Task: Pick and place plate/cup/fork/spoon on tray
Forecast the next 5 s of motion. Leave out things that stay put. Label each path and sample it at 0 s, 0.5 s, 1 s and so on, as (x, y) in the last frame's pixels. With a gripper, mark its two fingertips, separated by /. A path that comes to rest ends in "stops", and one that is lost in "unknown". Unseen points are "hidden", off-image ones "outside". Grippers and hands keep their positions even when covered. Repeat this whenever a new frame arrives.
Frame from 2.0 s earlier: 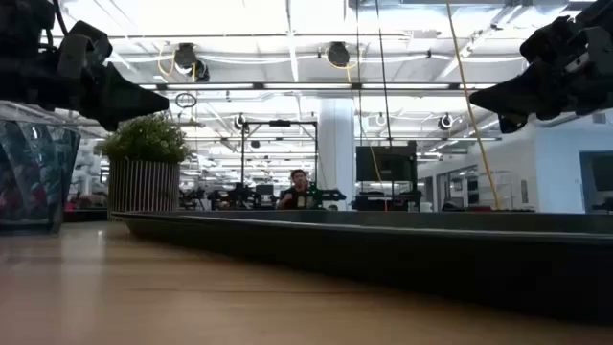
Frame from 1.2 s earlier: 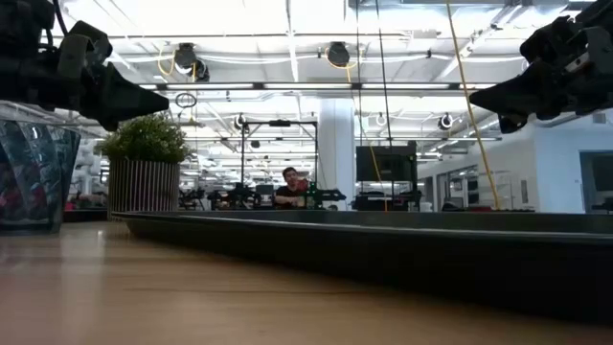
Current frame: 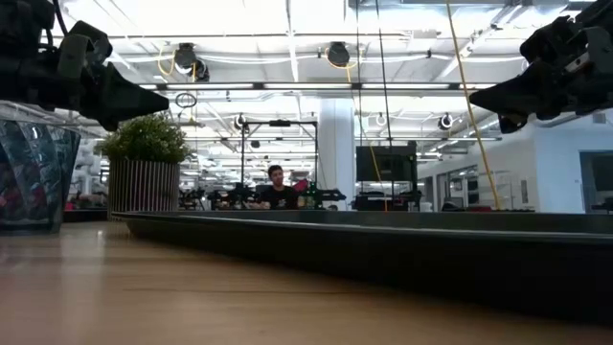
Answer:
robot's left gripper: (170, 104)/(169, 102) (168, 51)/(168, 47) (170, 32)/(170, 30) (191, 56)/(191, 56) (199, 27)/(200, 28) outside outside outside (244, 7)/(246, 8) (226, 11)/(228, 12) (213, 10)/(215, 11)
robot's right gripper: (474, 110)/(474, 110) (467, 71)/(467, 71) (464, 67)/(464, 67) (460, 74)/(460, 74) (403, 72)/(405, 74) (422, 133)/(430, 138) (422, 157)/(433, 160) (422, 158)/(433, 162) (432, 199)/(440, 197) (440, 221)/(446, 218) (421, 216)/(422, 215)

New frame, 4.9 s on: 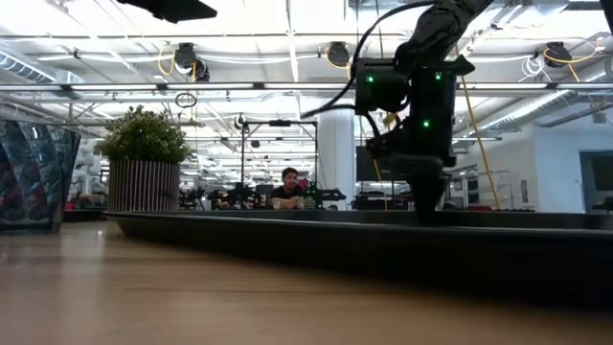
black baking tray: (387, 247) (374, 237) (355, 238) (339, 239) (336, 239) (324, 239) (319, 238) (333, 231) (331, 230) (326, 232) (337, 233)
robot's left gripper: (216, 11)/(217, 12) (207, 11)/(208, 12) (207, 15)/(208, 15) (207, 15)/(208, 16) (207, 17)/(208, 17) (204, 29)/(205, 30) (202, 36)/(203, 37) stops
robot's right gripper: (429, 218)/(430, 216) (410, 212)/(410, 212) (384, 211)/(384, 210) (370, 203)/(370, 202) (368, 207)/(374, 206) (358, 225)/(359, 225) (350, 222)/(350, 222) (338, 215)/(338, 214) (334, 213)/(333, 212) stops

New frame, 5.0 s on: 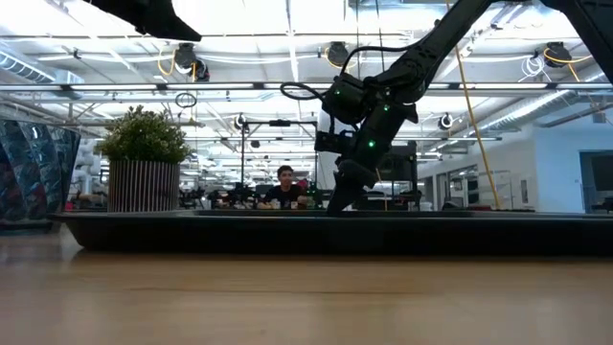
blue textured translucent cup: (26, 176) (26, 176) (26, 176) (26, 176) (26, 176) (26, 176) (26, 176) (26, 176) (24, 176) (96, 143) (166, 140)
robot's left gripper: (201, 37)/(203, 38) (201, 38)/(203, 38) (201, 38)/(202, 39) (184, 27)/(185, 27) (186, 35)/(187, 34) (148, 45)/(147, 44) (102, 104)/(92, 102) (76, 144)/(51, 143) (56, 161)/(52, 161) (111, 123)/(111, 123) (190, 96)/(190, 95)
robot's right gripper: (331, 214)/(332, 212) (331, 216)/(332, 214) (323, 204)/(324, 202) (296, 140)/(298, 143) (284, 105)/(286, 109) (277, 92)/(281, 93) (288, 105)/(291, 106) (314, 140)/(317, 141) (318, 148)/(322, 148) (335, 113)/(341, 112) (374, 73)/(381, 80)

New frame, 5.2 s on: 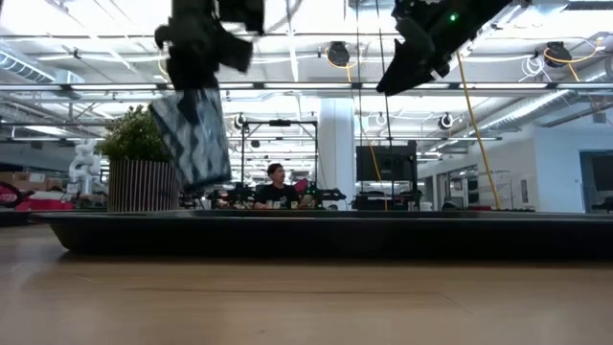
blue textured translucent cup: (194, 139) (225, 168) (251, 173) (238, 177) (231, 177) (231, 177) (231, 177) (234, 176) (258, 163) (314, 128) (396, 146)
robot's left gripper: (196, 129)/(196, 129) (230, 143)/(229, 142) (247, 135)/(244, 132) (231, 137)/(226, 133) (253, 37)/(251, 29) (222, 41)/(221, 31) (204, 61)/(201, 53) (189, 60)/(186, 52) stops
robot's right gripper: (380, 89)/(389, 93) (362, 94)/(368, 99) (360, 91)/(364, 96) (360, 90)/(365, 95) (352, 119)/(354, 119) (294, 58)/(296, 60) (263, 91)/(262, 96) (258, 139)/(256, 142) (272, 171)/(271, 171) (323, 106)/(323, 106) (407, 138)/(407, 138)

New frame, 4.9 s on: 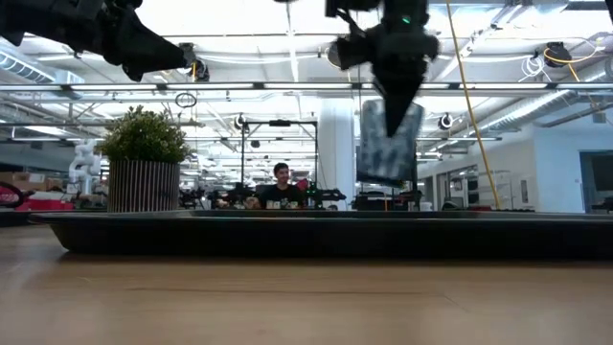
blue textured translucent cup: (388, 142) (430, 162) (439, 163) (449, 180) (435, 181) (433, 183) (443, 182) (453, 181) (462, 180) (467, 179) (467, 179)
robot's right gripper: (396, 130)/(396, 130) (433, 149)/(433, 149) (444, 151)/(444, 151) (457, 174)/(457, 174) (436, 174)/(436, 174) (437, 175)/(437, 175) (451, 170)/(451, 170) (448, 158)/(447, 162) (478, 148)/(477, 154) (472, 102)/(473, 111) (525, 140)/(524, 147)

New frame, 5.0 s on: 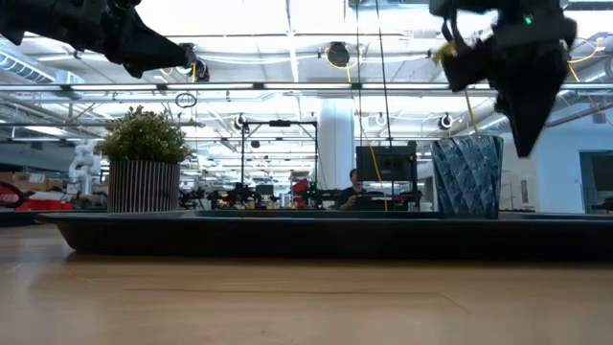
black baking tray: (334, 235) (334, 235) (334, 235) (334, 235) (331, 234) (328, 234) (325, 234) stops
blue textured translucent cup: (467, 179) (463, 179) (452, 180) (451, 180) (448, 180) (445, 180) (441, 180) stops
robot's left gripper: (189, 59)/(187, 53) (189, 59)/(187, 52) (189, 60)/(187, 53) (190, 59)/(187, 53) (192, 53)/(190, 48) (192, 53)/(190, 48) (192, 53)/(190, 48) (192, 53)/(190, 48) (192, 51)/(191, 45) (193, 44)/(192, 39) (188, 61)/(183, 57)
robot's right gripper: (525, 140)/(524, 147) (523, 183)/(522, 184) (505, 185)/(506, 184) (506, 155)/(510, 159) (574, 171)/(589, 171) (581, 219)/(597, 219) (551, 215)/(567, 216) (538, 215)/(551, 215) (571, 200)/(584, 202) outside outside

